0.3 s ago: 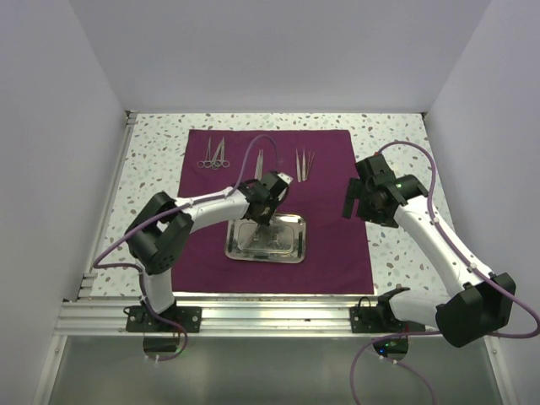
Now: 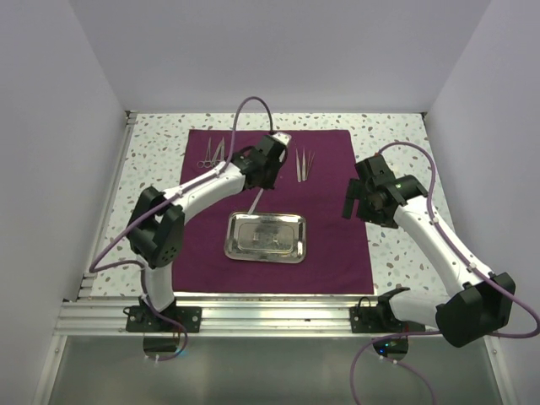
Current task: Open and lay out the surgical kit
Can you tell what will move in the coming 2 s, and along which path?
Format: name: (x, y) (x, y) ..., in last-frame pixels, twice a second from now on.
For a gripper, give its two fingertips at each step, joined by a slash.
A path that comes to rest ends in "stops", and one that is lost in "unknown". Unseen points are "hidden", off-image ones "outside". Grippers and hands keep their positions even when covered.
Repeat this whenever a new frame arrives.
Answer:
slim steel scalpel handle: (256, 200) (265, 168) (267, 156) stops
robot's left gripper: (267, 182)/(267, 182) (268, 147)/(268, 147) (259, 137)/(266, 138) (221, 152)/(251, 154) (181, 170)/(215, 169)
robot's right gripper: (350, 217)/(381, 224) (352, 218)/(383, 225) (353, 213)/(385, 220) (349, 185)/(380, 194) (347, 171)/(378, 180)

